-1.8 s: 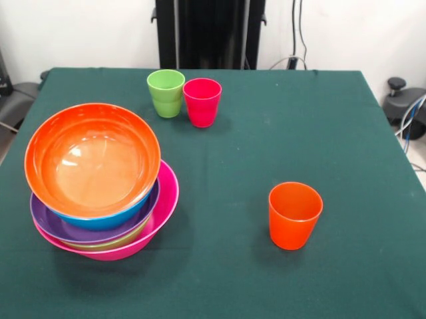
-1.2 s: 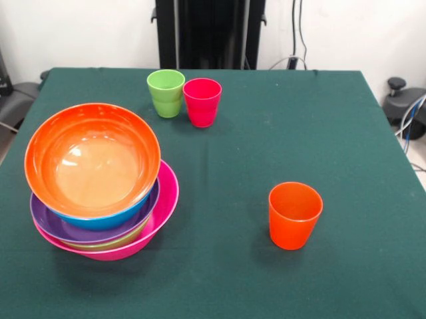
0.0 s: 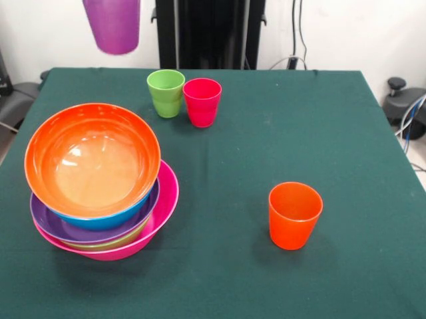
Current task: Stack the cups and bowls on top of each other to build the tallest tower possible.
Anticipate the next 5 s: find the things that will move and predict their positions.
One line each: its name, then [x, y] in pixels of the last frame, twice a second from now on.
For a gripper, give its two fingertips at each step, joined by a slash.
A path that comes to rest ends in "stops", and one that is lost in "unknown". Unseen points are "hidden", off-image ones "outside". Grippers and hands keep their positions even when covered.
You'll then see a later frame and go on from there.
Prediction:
translucent purple cup: [113, 18] [116, 50] [123, 69] [118, 75] [100, 69] [97, 41] [103, 12] [94, 5] [72, 23] [75, 75] [78, 110]
gripper: [91, 9]/[91, 9] [95, 49]/[95, 49] [106, 67]/[106, 67] [105, 77]/[105, 77] [79, 66]/[79, 66] [76, 37]/[76, 37] outside outside [41, 17]/[41, 17] [48, 73]/[48, 73] [54, 112]/[54, 112]

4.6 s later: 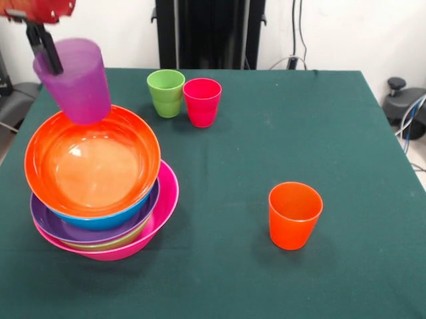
translucent purple cup: [75, 80] [78, 113] [85, 122] [83, 124] [89, 131] [103, 132] [107, 110] [86, 91] [82, 92] [95, 112] [99, 119]
orange bowl: [93, 161] [93, 161] [93, 161] [93, 161] [93, 161] [93, 161] [97, 159] [97, 153] [97, 152] [101, 157] [99, 156]
blue bowl: [97, 183] [97, 183] [97, 183] [97, 183] [97, 183] [98, 183] [100, 182] [101, 178] stops
purple bowl: [95, 197] [95, 197] [95, 197] [95, 197] [95, 197] [95, 197] [95, 197] [100, 193] [108, 191] stops
light green bowl: [99, 209] [99, 209] [99, 209] [99, 209] [99, 209] [99, 209] [99, 209] [104, 207] [111, 206] stops
gripper: [49, 79]/[49, 79] [55, 114]/[55, 114] [62, 122]/[62, 122] [60, 123]/[60, 123] [66, 132]/[66, 132] [85, 136]/[85, 136] [88, 106]/[88, 106] [66, 85]/[66, 85] [64, 88]/[64, 88] [76, 108]/[76, 108] [81, 114]/[81, 114]

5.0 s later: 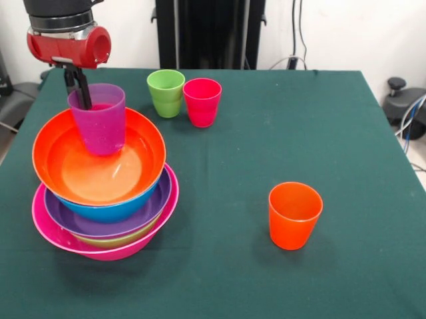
translucent purple cup: [99, 119] [102, 125] [102, 133] [101, 138] [99, 138] [92, 128] [81, 112] [89, 111] [100, 114] stops
orange bowl: [99, 156] [99, 155] [100, 159] [102, 161] stops
gripper: [81, 114]/[81, 114] [85, 122]/[85, 122] [86, 134]/[86, 134] [84, 135]/[84, 135] [83, 134]/[83, 134] [70, 123]/[70, 123] [56, 106]/[56, 106] [65, 107]/[65, 107] [79, 111]/[79, 111] [74, 110]/[74, 110] [74, 110]/[74, 110]

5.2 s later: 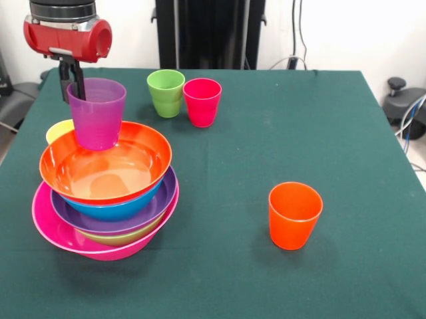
translucent purple cup: [97, 113] [97, 113] [97, 113] [100, 114] [103, 114] [103, 114] [102, 117] [101, 136] stops
gripper: [74, 110]/[74, 110] [74, 110]/[74, 110] [74, 110]/[74, 110] [77, 110]/[77, 110] [81, 111]/[81, 111] [80, 110]/[80, 110] [79, 109]/[78, 109] [92, 112]/[66, 106] [91, 107]/[65, 101] [74, 46]/[47, 39] [70, 11]/[41, 5]

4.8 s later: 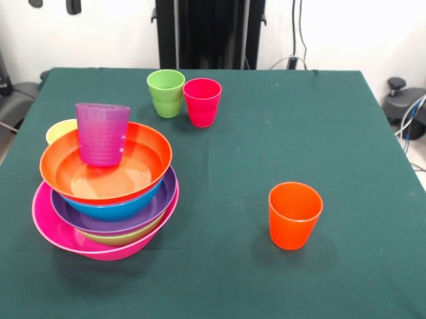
gripper: [65, 19]/[37, 12] [98, 16]/[69, 10] [134, 37]/[105, 32] [154, 66]/[127, 61] [162, 66]/[136, 62] [158, 50]/[135, 45] [151, 43]/[129, 38] [158, 58]/[136, 54] [174, 71]/[153, 68] [178, 78]/[159, 75] [179, 82]/[161, 78]

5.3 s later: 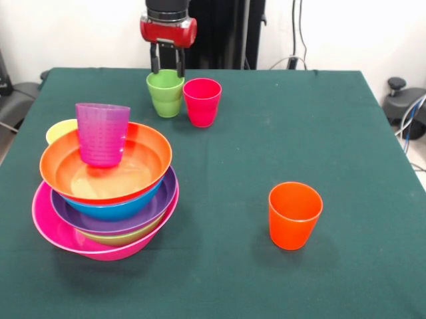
gripper: [179, 82]/[161, 79] [176, 82]/[158, 79] [170, 82]/[152, 79] [170, 81]/[152, 79] [170, 78]/[152, 75] [158, 66]/[139, 61] [157, 65]/[137, 61] [164, 69]/[145, 66] [174, 77]/[155, 74] [168, 77]/[150, 74] [151, 74]/[132, 71]

